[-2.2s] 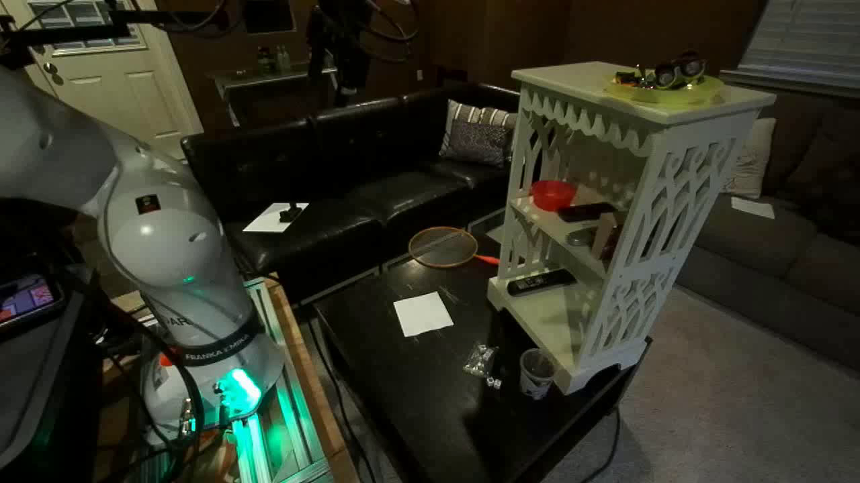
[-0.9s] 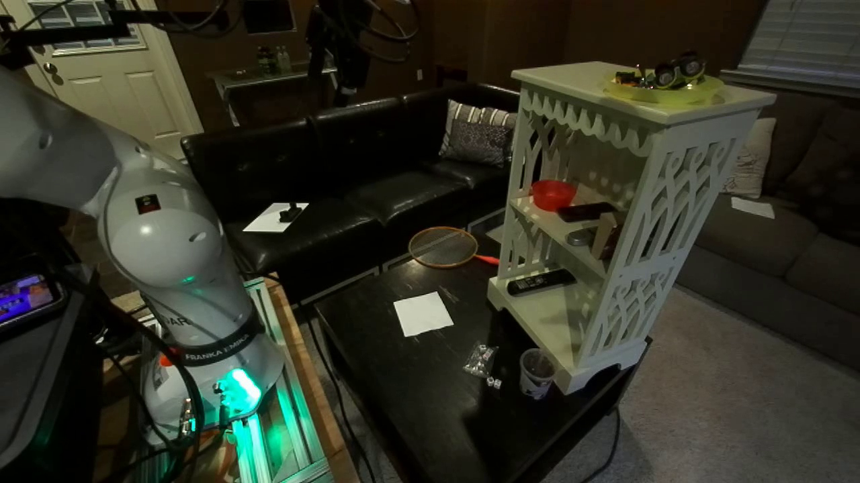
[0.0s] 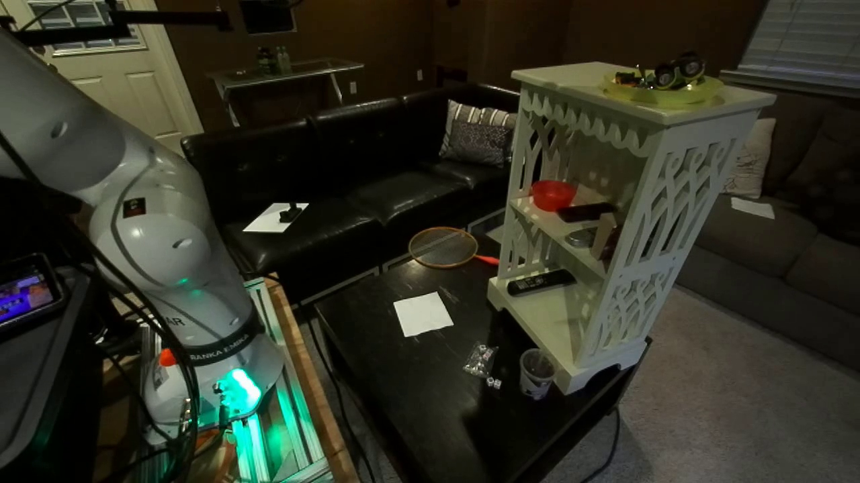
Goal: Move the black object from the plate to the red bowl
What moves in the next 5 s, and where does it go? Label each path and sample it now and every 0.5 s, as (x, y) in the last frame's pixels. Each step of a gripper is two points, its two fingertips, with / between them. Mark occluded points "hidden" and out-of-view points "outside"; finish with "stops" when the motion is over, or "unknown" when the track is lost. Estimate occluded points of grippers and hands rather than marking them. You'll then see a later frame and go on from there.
black toy car: (676, 74) (676, 74) (676, 74) (676, 74) (676, 74) (676, 74) (676, 74) (676, 74) (676, 74) (676, 74) (673, 51)
gripper: outside outside outside outside outside outside (647, 12)/(646, 6) (645, 69)/(644, 62) (664, 56)/(660, 49) (673, 70)/(664, 63) (681, 77)/(675, 72)

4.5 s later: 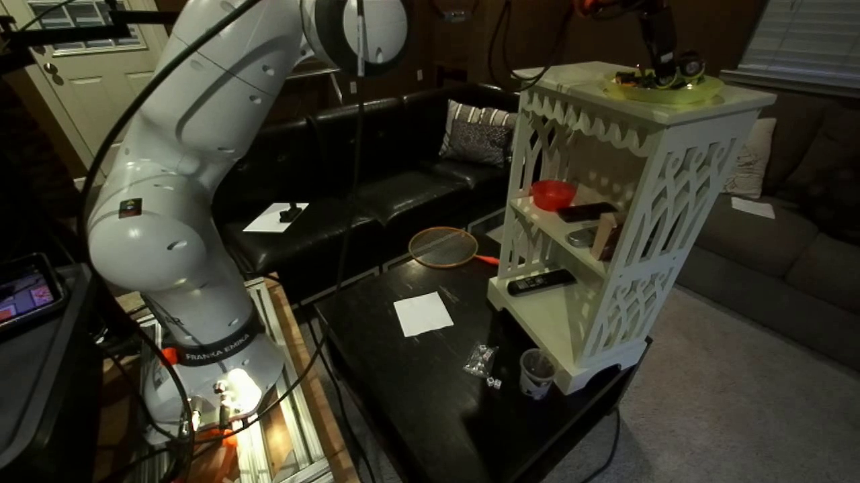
black toy car: (676, 74) (673, 50) (670, 25) (665, 1) (634, 5) (610, 9) (587, 22) (549, 49) (518, 79) (487, 109) (474, 139)
gripper: (674, 71)/(665, 63) (682, 77)/(675, 71) (687, 41)/(680, 36) outside outside (620, 6)/(595, 6) (606, 18)/(576, 19) (566, 56)/(531, 56) (532, 107)/(505, 93) (488, 130)/(462, 114) (479, 144)/(455, 127)

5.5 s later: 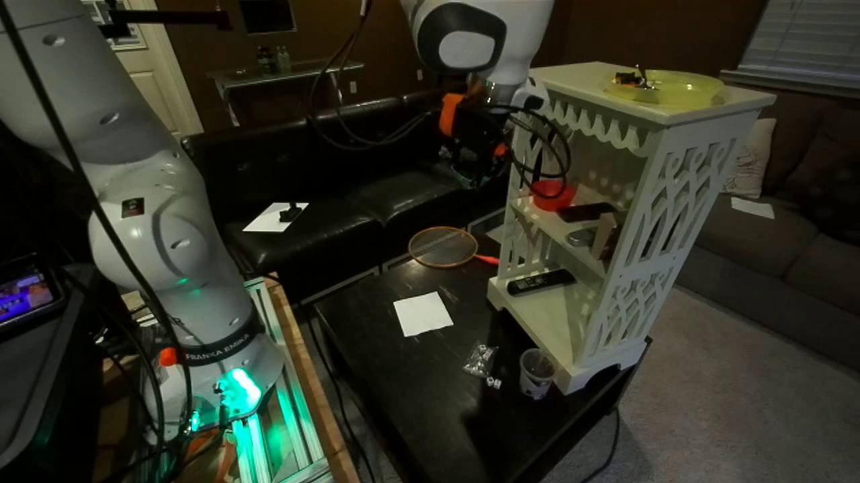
black toy car: (469, 166) (475, 175) hidden (506, 173) (517, 186) (535, 184) (550, 181) hidden hidden hidden hidden
gripper: (480, 185)/(457, 169) (487, 193)/(463, 178) (501, 197)/(479, 181) (521, 181)/(499, 168) (531, 202)/(511, 190) (541, 190)/(521, 179) (561, 192)/(540, 181) (555, 199)/(534, 187) (544, 190)/(524, 179) (551, 188)/(531, 177) (579, 178)/(557, 165)

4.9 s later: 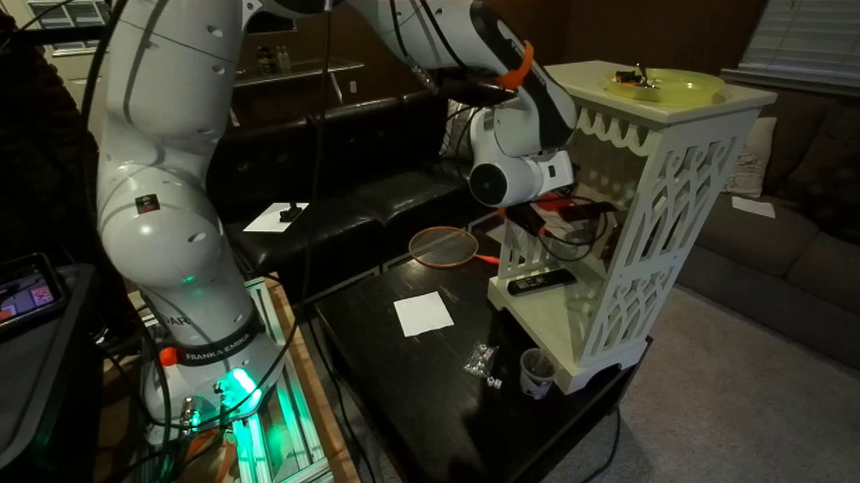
gripper: (568, 182)/(547, 169) (618, 165)/(593, 152) (550, 180)/(529, 169) (537, 198)/(518, 185) (585, 188)/(563, 175) (578, 199)/(558, 185) (526, 230)/(514, 212) (523, 221)/(512, 200) (529, 192)/(518, 171) (545, 179)/(532, 159) (590, 171)/(574, 150)

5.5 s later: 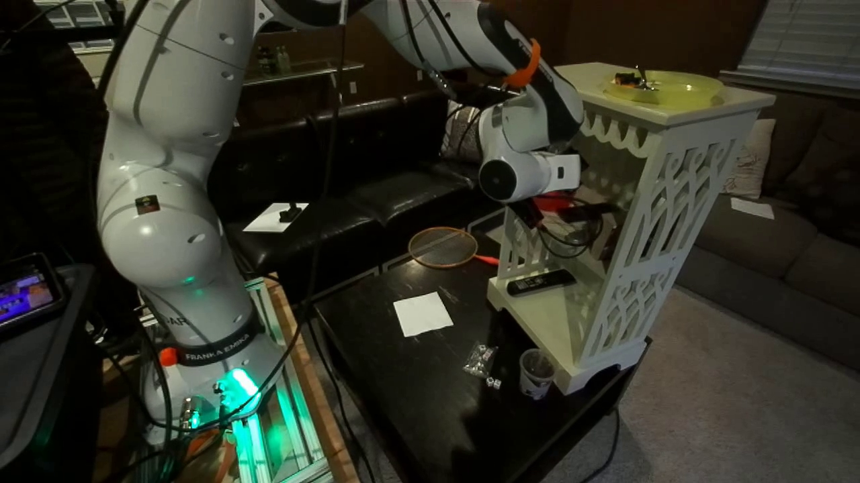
gripper: (575, 175)/(557, 159) (577, 171)/(555, 161) (585, 169)/(562, 160) (580, 181)/(557, 174) (551, 189)/(530, 182) (546, 180)/(524, 173) (551, 174)/(530, 168) (560, 172)/(538, 166) (563, 181)/(542, 175) (567, 187)/(546, 182) (568, 192)/(546, 186)

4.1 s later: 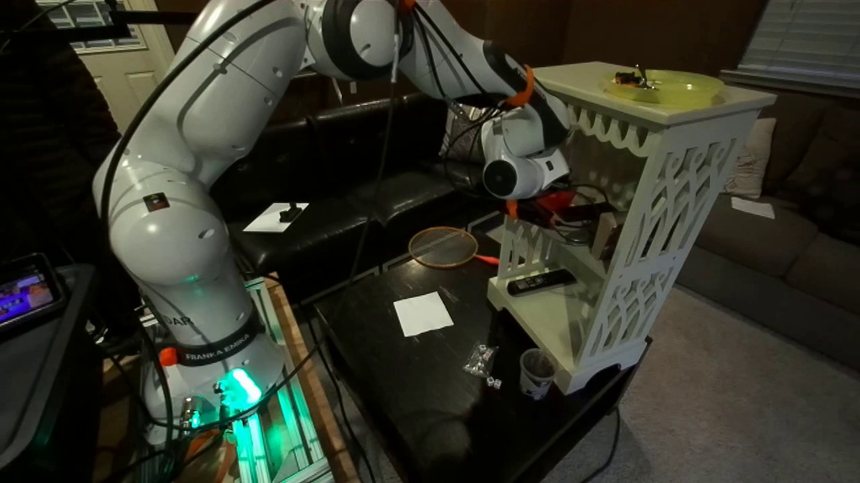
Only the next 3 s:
gripper: (564, 183)/(543, 177) (567, 189)/(546, 183) (570, 192)/(544, 185) (576, 185)/(546, 176) (585, 182)/(553, 170) (544, 195)/(511, 183) (520, 197)/(486, 180)

